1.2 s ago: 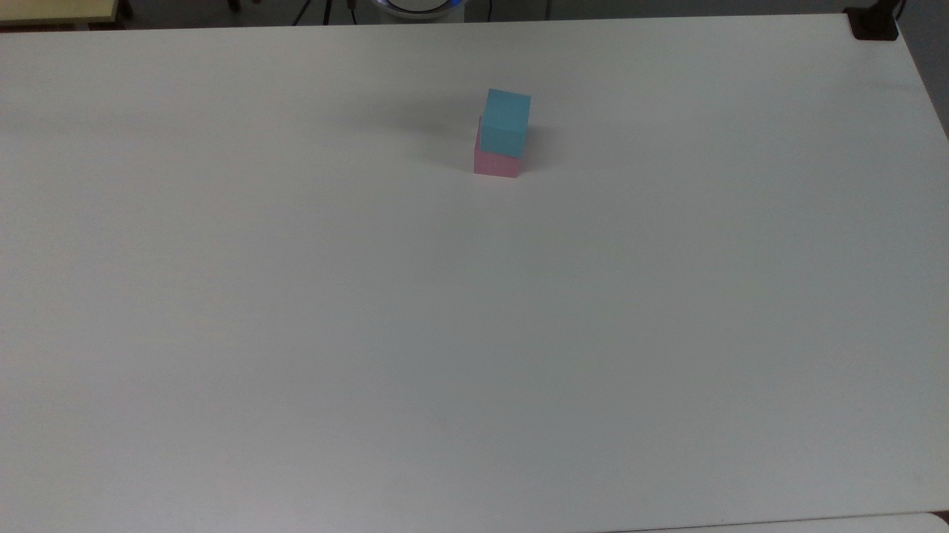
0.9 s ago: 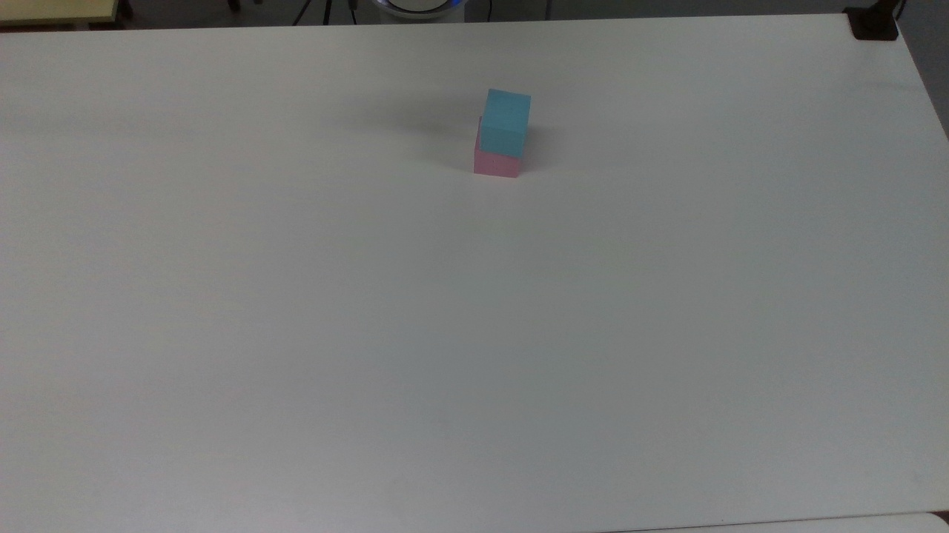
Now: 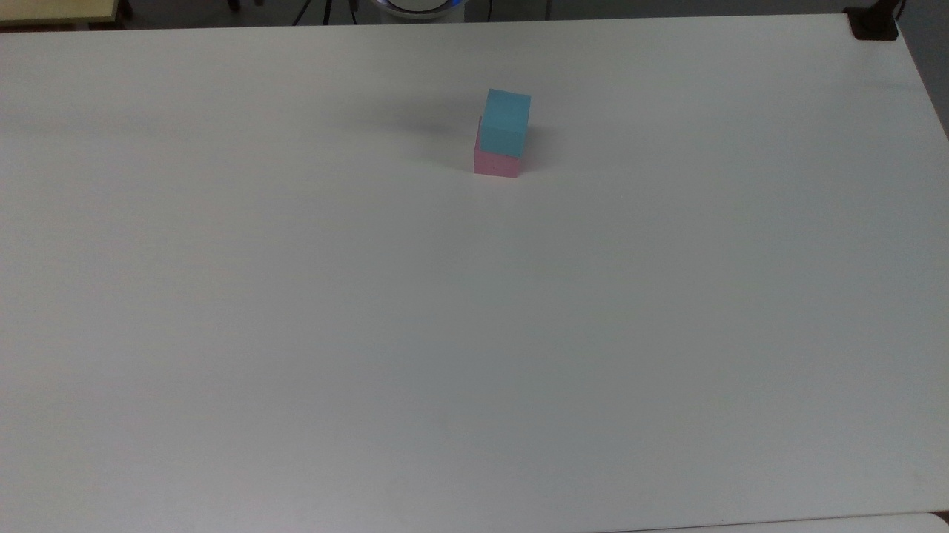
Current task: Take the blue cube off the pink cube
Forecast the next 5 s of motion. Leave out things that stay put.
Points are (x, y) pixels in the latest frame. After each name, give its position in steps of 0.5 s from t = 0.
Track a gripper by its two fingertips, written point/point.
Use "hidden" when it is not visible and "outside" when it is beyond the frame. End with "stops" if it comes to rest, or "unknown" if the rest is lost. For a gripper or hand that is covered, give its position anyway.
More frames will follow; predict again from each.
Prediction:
blue cube: (504, 123) (504, 123) (504, 123) (504, 123) (504, 123) (496, 121) (453, 127) (386, 163) (373, 192) stops
black two-finger gripper: (258, 3)/(354, 7) (312, 25)/(404, 24) (398, 70)/(479, 73) (452, 106)/(525, 115) (475, 111)/(540, 116) (474, 109)/(526, 114) (433, 115)/(477, 120) (364, 151)/(409, 155) (342, 178)/(402, 181) (322, 151)/(395, 154) outside

